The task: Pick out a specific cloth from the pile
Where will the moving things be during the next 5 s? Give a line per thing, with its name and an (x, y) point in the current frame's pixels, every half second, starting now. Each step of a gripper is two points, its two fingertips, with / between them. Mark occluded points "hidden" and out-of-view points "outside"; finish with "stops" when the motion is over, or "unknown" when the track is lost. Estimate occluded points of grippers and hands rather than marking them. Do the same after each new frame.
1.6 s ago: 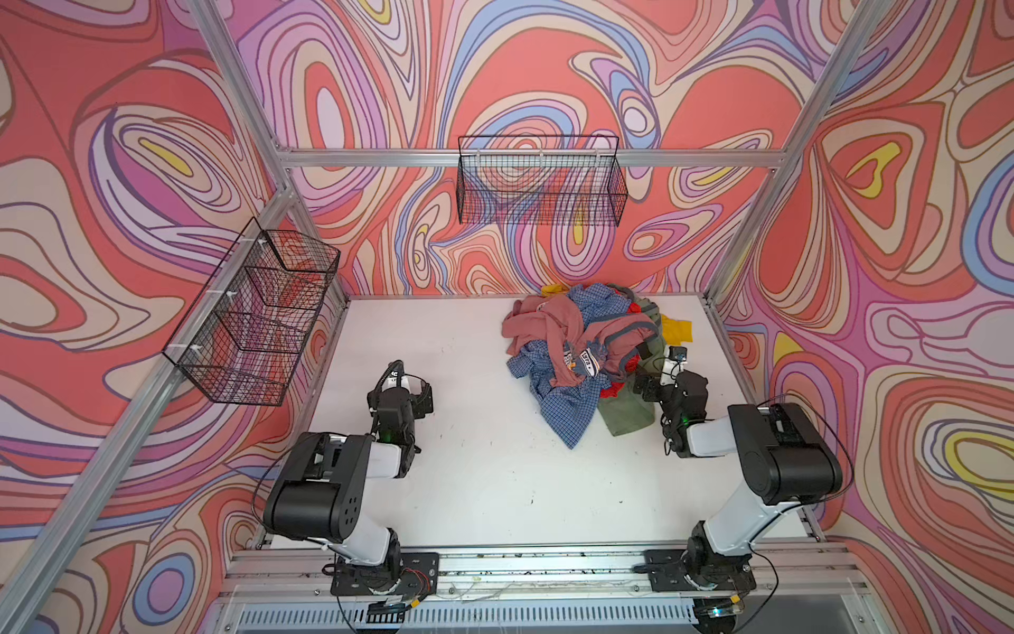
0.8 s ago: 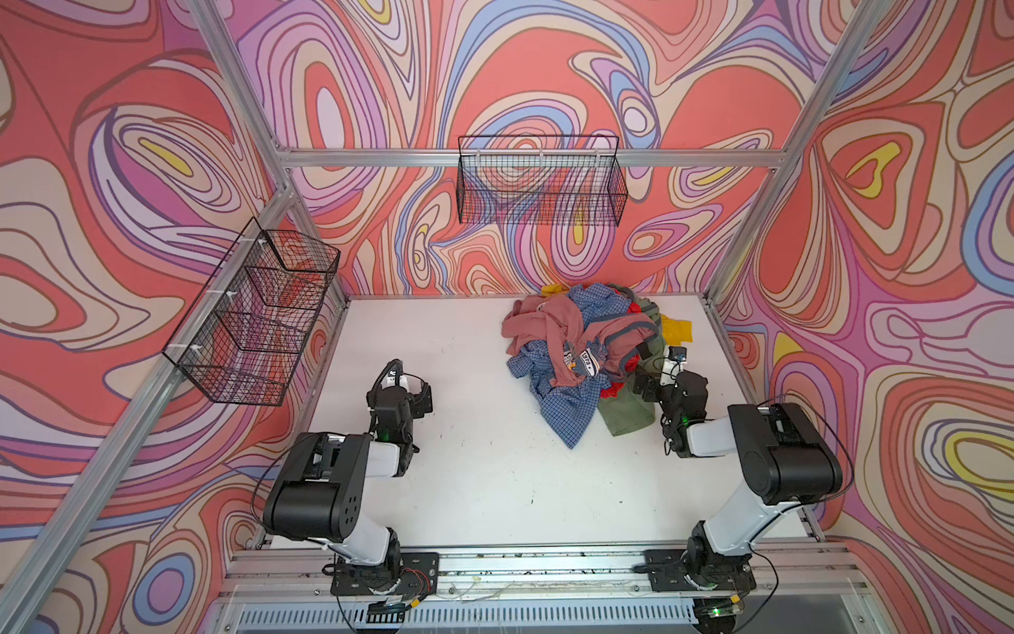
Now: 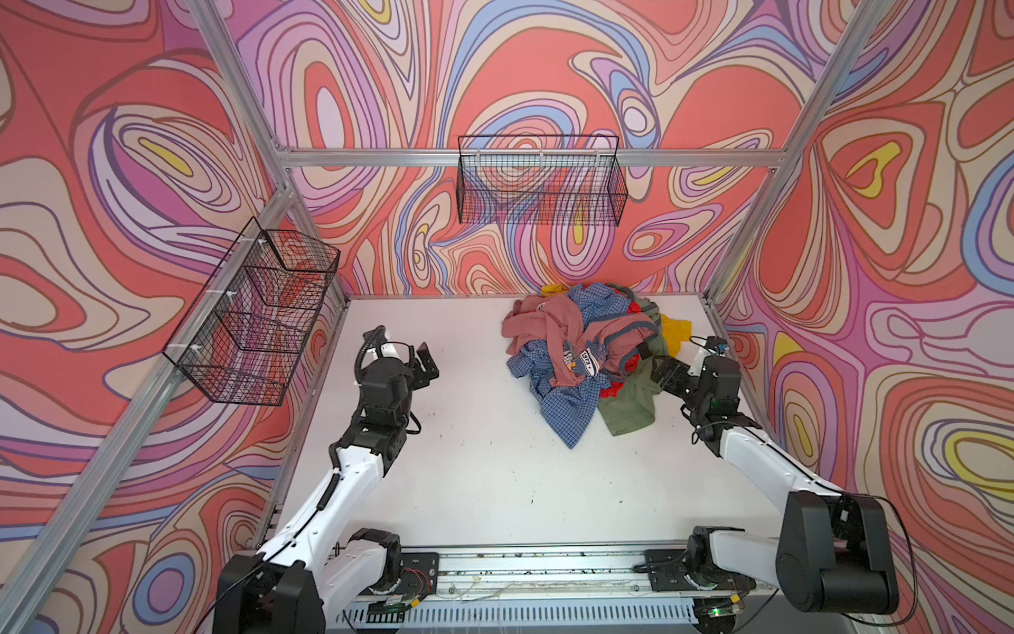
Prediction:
olive green cloth: (632, 377) (632, 377) (632, 377) (635, 376) (645, 372) (656, 365) (649, 364) (637, 368) (632, 366) (631, 376) (631, 378)
red cloth: (623, 374) (623, 374) (623, 374) (624, 369) (628, 355) (633, 353) (625, 348) (615, 346) (610, 344) (615, 347) (616, 351)
yellow cloth: (673, 331) (673, 331) (673, 331) (674, 333) (676, 338) (673, 371) (670, 385) (665, 387) stops
robot's left gripper: (385, 358)/(424, 345) (419, 399)/(458, 393) (411, 404)/(450, 396) (408, 406)/(447, 398) (411, 406)/(449, 399) (424, 401)/(462, 397) (468, 387)/(506, 393) (549, 354)/(581, 375) (600, 353)/(626, 380) (623, 347)/(641, 363) (623, 360)/(624, 361)
robot's right gripper: (655, 358)/(685, 373) (641, 391)/(664, 408) (633, 400)/(652, 411) (641, 402)/(641, 403) (659, 370)/(659, 370) (673, 349)/(673, 349) (653, 335)/(653, 336) (636, 331)/(637, 331) (632, 330)/(632, 330) (630, 336)/(630, 336) (639, 342)/(665, 349)

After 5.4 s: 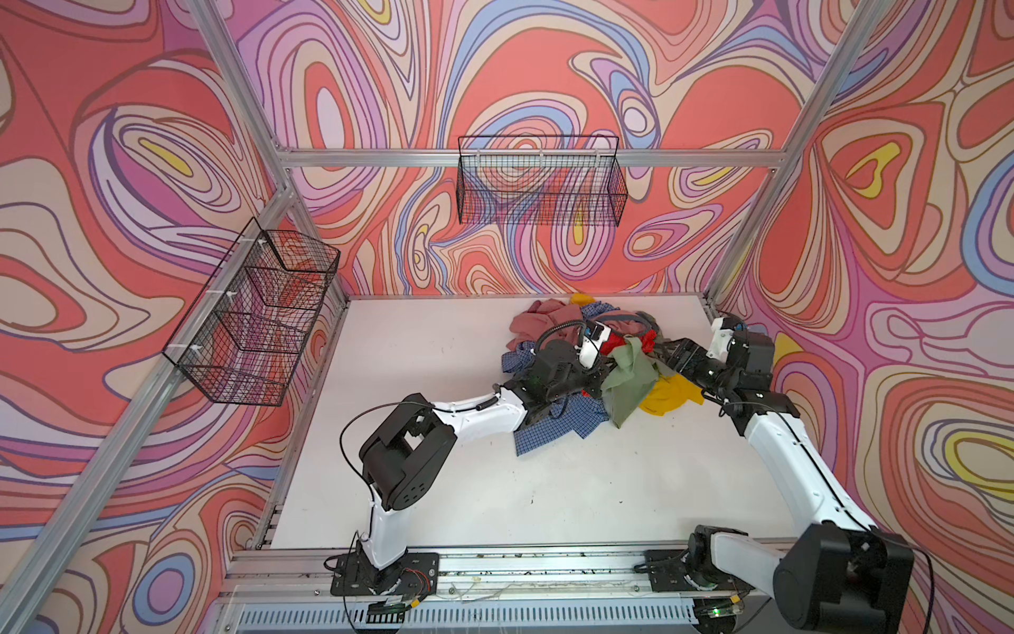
olive green cloth: (631, 379) (631, 380) (629, 385) (630, 385) (633, 384) (638, 378) (648, 363) (662, 347) (637, 334) (567, 344) (541, 363)
red cloth: (619, 352) (619, 352) (621, 352) (620, 353) (619, 356) (618, 360) (615, 369) (625, 402) (633, 401) stops
pink shirt with grey trim: (607, 338) (607, 338) (607, 338) (607, 338) (606, 340) (602, 343) (597, 347) (597, 364) (599, 370) stops
robot's left gripper: (618, 361)/(619, 361) (617, 364)/(618, 364) (622, 366)/(622, 366) (609, 366)/(617, 371) (570, 356)/(601, 378) (561, 361)/(593, 384) (556, 361)/(589, 384) (551, 361)/(586, 383) (519, 365)/(558, 381) (475, 371)/(518, 379) (443, 379)/(488, 381)
robot's right gripper: (663, 345)/(687, 361) (649, 361)/(660, 379) (641, 363)/(644, 373) (639, 365)/(639, 365) (650, 352)/(650, 352) (657, 342)/(657, 343) (672, 316)/(672, 316) (686, 288)/(687, 288) (661, 281)/(661, 281) (568, 289)/(568, 289) (546, 304)/(546, 304)

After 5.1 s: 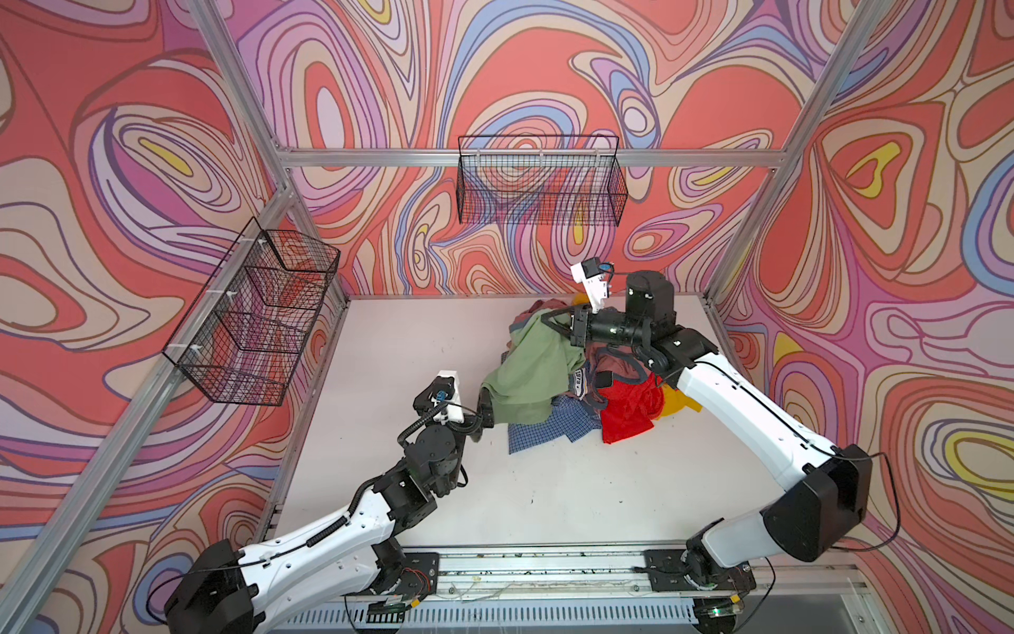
olive green cloth: (534, 368) (535, 369) (539, 352) (532, 367) (532, 380) (533, 379) (509, 366) (443, 362) (420, 374) (435, 339) (435, 344)
robot's left gripper: (440, 378)/(486, 381) (470, 383)/(511, 408) (461, 394)/(502, 419) (462, 360)/(503, 382) (518, 347)/(546, 381) (539, 359)/(540, 360) (511, 341)/(514, 343) (435, 334)/(439, 334) (409, 354)/(411, 353) (426, 299)/(427, 298) (425, 331)/(426, 329)
robot's right gripper: (543, 317)/(543, 317) (546, 317)/(546, 317) (549, 303)/(549, 303) (528, 328)/(528, 328) (527, 337)/(527, 337) (529, 338)/(529, 338) (541, 330)/(570, 317) (559, 325)/(595, 315) (558, 328)/(594, 317) stops

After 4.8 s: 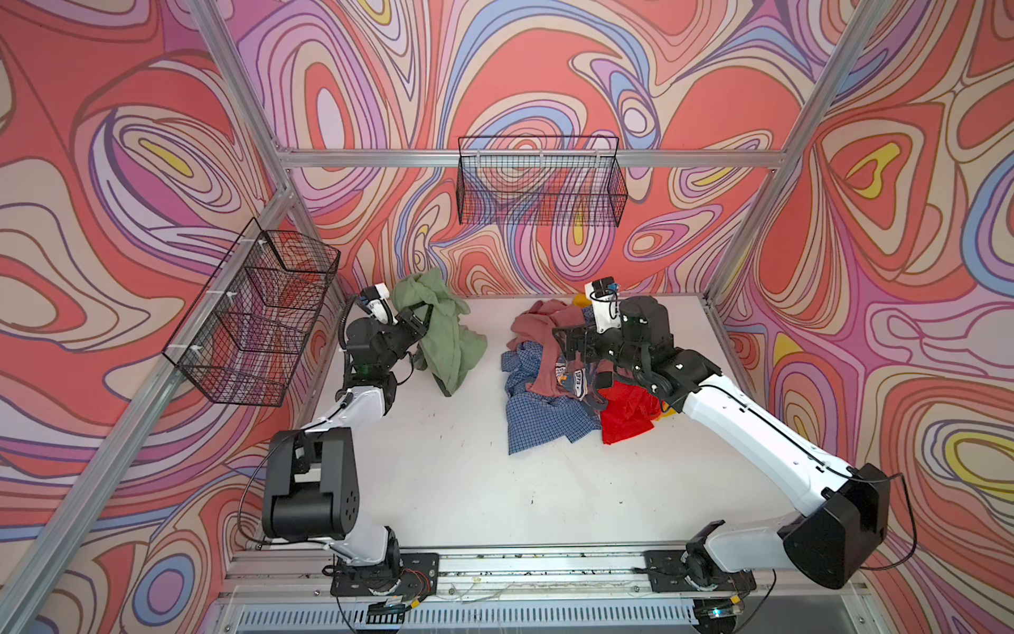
olive green cloth: (440, 330) (429, 360) (422, 373) (426, 382) (423, 385) (415, 390) (410, 389) (411, 378) (408, 367) (403, 361) (401, 360)
robot's left gripper: (430, 303)/(431, 302) (420, 342)/(422, 341) (407, 360)/(410, 358) (413, 365)/(424, 363) (396, 385)/(423, 380) (384, 381)/(413, 376) (408, 394)/(429, 393) (412, 381)/(431, 378) (412, 368)/(433, 365) (408, 356)/(446, 352) (385, 398)/(426, 394)
robot's right gripper: (554, 330)/(589, 321) (553, 332)/(588, 323) (551, 338)/(586, 328) (557, 351)/(592, 341) (565, 352)/(601, 342) (568, 351)/(604, 341) (568, 351)/(604, 341) (586, 364)/(621, 357) (610, 369)/(646, 366) (632, 383)/(669, 382) (635, 376)/(670, 377)

